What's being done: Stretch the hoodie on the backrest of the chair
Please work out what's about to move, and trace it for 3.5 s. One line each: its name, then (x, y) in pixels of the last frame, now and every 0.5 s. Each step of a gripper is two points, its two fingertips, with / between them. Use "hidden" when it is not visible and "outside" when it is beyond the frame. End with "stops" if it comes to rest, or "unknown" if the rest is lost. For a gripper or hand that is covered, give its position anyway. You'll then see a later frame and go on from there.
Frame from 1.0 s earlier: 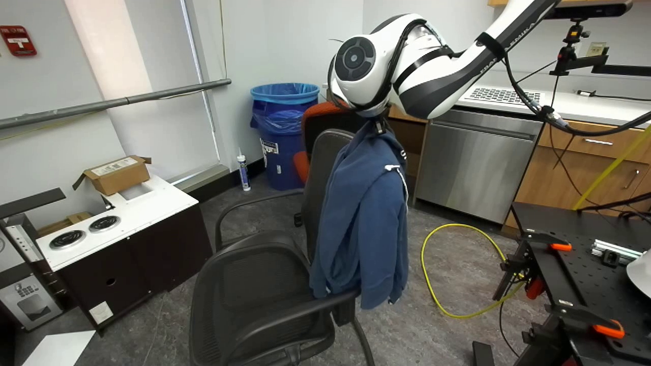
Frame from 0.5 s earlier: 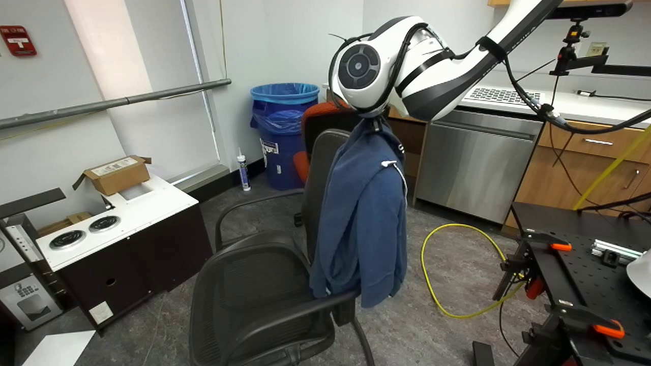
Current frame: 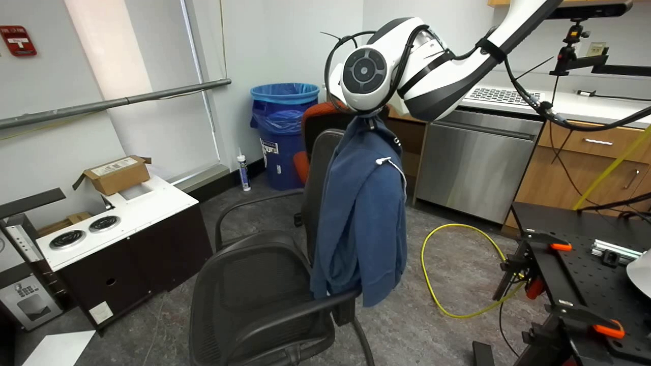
gripper: (365, 110)/(366, 112) (362, 110)/(362, 111) (362, 109)/(362, 110) (363, 102)/(365, 107) (362, 93)/(372, 108) (362, 83)/(379, 109) (372, 95)/(387, 121) (389, 123)/(399, 149)

